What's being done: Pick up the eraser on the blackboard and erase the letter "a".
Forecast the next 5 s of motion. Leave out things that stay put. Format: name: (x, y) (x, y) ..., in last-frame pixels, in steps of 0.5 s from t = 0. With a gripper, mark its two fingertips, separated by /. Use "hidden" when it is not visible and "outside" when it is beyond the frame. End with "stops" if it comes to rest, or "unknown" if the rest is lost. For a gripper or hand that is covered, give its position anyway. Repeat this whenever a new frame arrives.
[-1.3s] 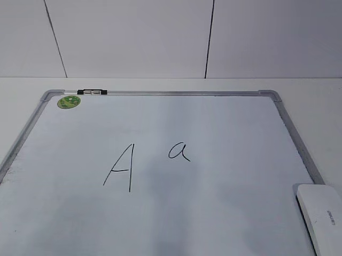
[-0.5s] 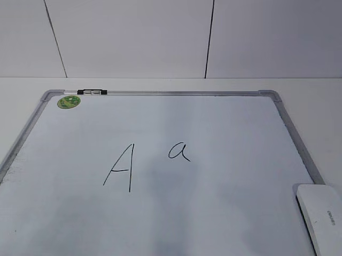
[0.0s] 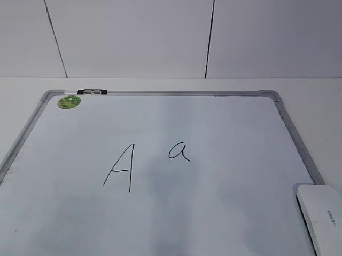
right gripper: outside outside outside outside outside outside outside outside outside (339, 239)/(341, 235) (329, 231)/(341, 227)

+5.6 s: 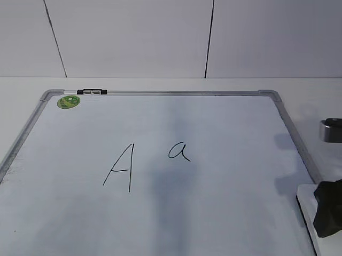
white board eraser: (327, 225) (327, 225) (327, 225) (327, 225) (327, 225) (327, 225) (327, 225) (327, 225) (327, 225) (333, 229) (336, 223)
right gripper: (320, 236)/(341, 233) (316, 232)/(341, 228) (312, 227)/(341, 223) (309, 228)/(341, 224) (306, 227)/(341, 223) (305, 229)/(341, 224) (308, 229)/(341, 223) (308, 230)/(341, 223) (308, 230)/(341, 223) (314, 233)/(341, 227) (316, 226)/(341, 220)

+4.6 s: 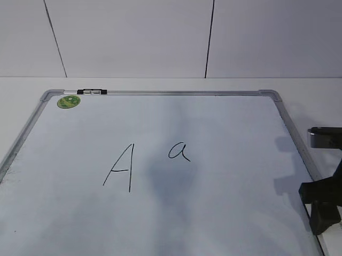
white board eraser: (335, 230) (336, 221) (336, 212) (335, 209) (333, 208) (330, 202) (328, 201) (327, 201) stops
right gripper: (316, 234)/(341, 228) (316, 224)/(341, 218) (317, 214)/(341, 207) (315, 210)/(341, 203) (314, 208)/(341, 202) (311, 203)/(341, 197) (310, 202)/(341, 195) (309, 202)/(341, 196) stops

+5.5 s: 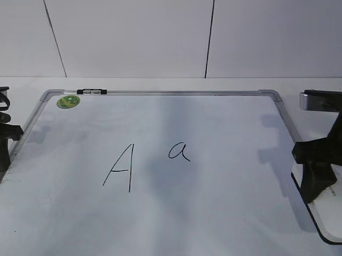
white board eraser: (324, 202) (324, 202) (318, 188) (284, 166) (248, 160) (227, 154) (213, 153) (212, 153) (217, 152) (215, 144) (210, 151)
right gripper: (307, 203)/(341, 196) (307, 203)/(341, 196) (301, 189)/(341, 181) (266, 168)/(307, 158) (230, 164)/(267, 154) (210, 158)/(245, 148) (196, 156)/(230, 147) (196, 157)/(229, 148) (200, 156)/(233, 146) (199, 147)/(232, 137) (194, 155)/(226, 143)

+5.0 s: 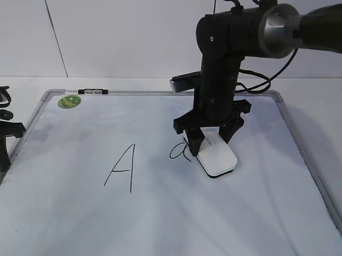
white board eraser: (210, 152) (198, 159) (186, 166) (189, 164) (202, 155) (215, 137) (233, 76) (285, 34) (338, 60) (336, 92) (323, 121)
right gripper: (194, 156)/(226, 144) (182, 163)/(214, 149) (170, 171)/(203, 155) (173, 169)/(205, 153) (186, 160)/(218, 147) (199, 141)/(232, 129) (214, 78)/(255, 69) (262, 33)/(307, 24) (320, 64)/(339, 56) (324, 95)/(341, 89) (306, 124)/(337, 119)

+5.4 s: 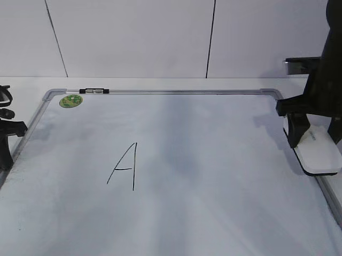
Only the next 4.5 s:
white board eraser: (313, 145) (307, 146) (302, 148) (295, 142) (293, 142) (292, 145) stops
right gripper: (292, 148)/(335, 143) (287, 150)/(328, 146) (282, 152)/(322, 148) (276, 145)/(313, 141) (274, 145)/(311, 142) (274, 148)/(311, 144) (275, 149)/(311, 146) (274, 146)/(311, 144) (272, 126)/(307, 124) (275, 108)/(311, 108)

